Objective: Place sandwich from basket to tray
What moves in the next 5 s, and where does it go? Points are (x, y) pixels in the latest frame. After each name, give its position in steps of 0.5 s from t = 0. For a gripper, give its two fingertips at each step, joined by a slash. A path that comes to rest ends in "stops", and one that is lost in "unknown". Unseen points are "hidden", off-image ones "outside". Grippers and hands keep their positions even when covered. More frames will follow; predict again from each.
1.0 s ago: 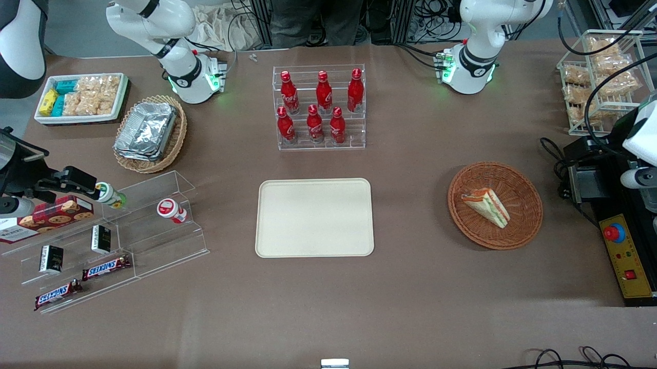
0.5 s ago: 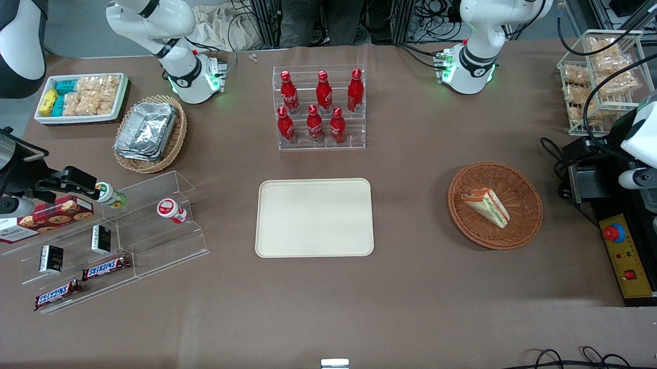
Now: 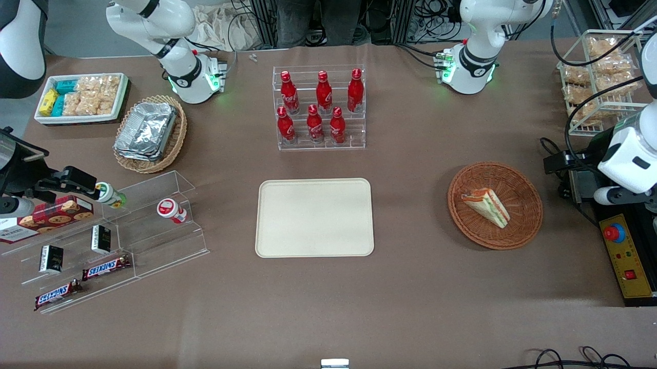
wrapped triangular sandwich: (488, 206) (488, 206) (488, 206) (488, 206) (488, 206) (489, 204) (494, 193) (510, 183) (460, 189) (389, 200) (363, 213)
gripper: (547, 171)/(588, 166) (529, 182)/(567, 176) (504, 195)/(531, 181) (492, 207)/(512, 189) (485, 209)/(502, 190) (483, 210)/(497, 194) (487, 195)/(491, 191) (516, 176)/(520, 174) (464, 168)/(470, 168) (388, 183)/(393, 184) (361, 201)/(365, 202)

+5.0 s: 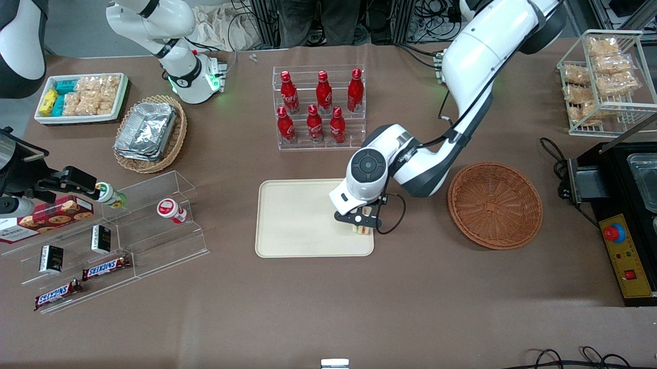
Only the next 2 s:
gripper: (360, 202)/(365, 203) (355, 210)/(359, 210) (346, 213)/(368, 213) (372, 197)/(405, 195) (464, 193)/(504, 196)

